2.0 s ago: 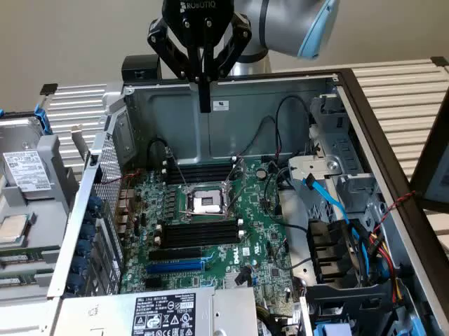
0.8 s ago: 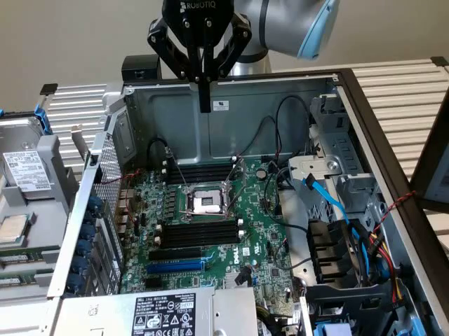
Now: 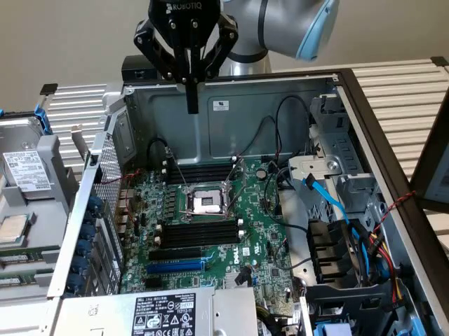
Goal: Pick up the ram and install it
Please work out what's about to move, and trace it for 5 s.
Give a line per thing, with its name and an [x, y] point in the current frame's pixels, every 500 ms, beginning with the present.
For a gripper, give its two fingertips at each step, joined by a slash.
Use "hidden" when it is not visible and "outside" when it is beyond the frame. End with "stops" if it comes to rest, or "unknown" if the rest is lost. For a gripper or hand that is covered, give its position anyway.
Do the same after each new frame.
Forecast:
black Robotiq gripper: [190, 113]/[196, 113] [174, 115]/[180, 115] [158, 116]/[164, 116] [141, 118]/[147, 118] [125, 119]/[130, 119] [108, 121]/[114, 121] [91, 122]/[97, 122] [74, 124]/[80, 124] [56, 126]/[62, 126] [36, 128]/[42, 128] [24, 129]/[30, 129]

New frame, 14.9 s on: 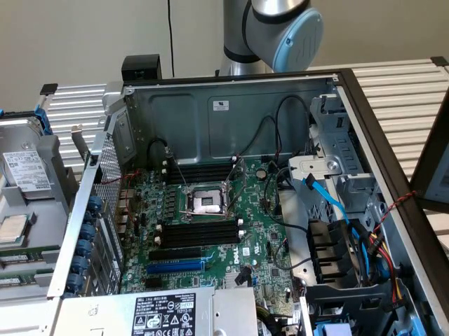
black Robotiq gripper: outside outside outside outside outside outside outside outside [0, 220]/[5, 209] [2, 224]/[8, 213] [5, 230]/[12, 218]

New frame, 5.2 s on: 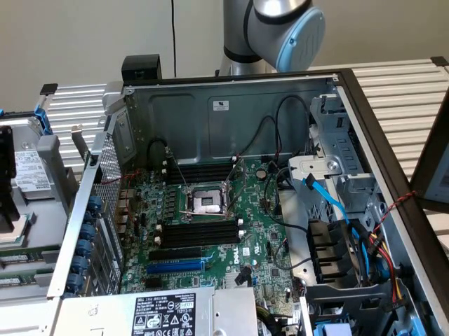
black Robotiq gripper: [6, 232]/[14, 220] [6, 236]/[13, 224] [6, 240]/[13, 227] [6, 244]/[12, 231] [7, 247]/[13, 234] [10, 257]/[15, 244] [11, 271]/[16, 257] [15, 275]/[20, 261] [18, 274]/[23, 261] stops

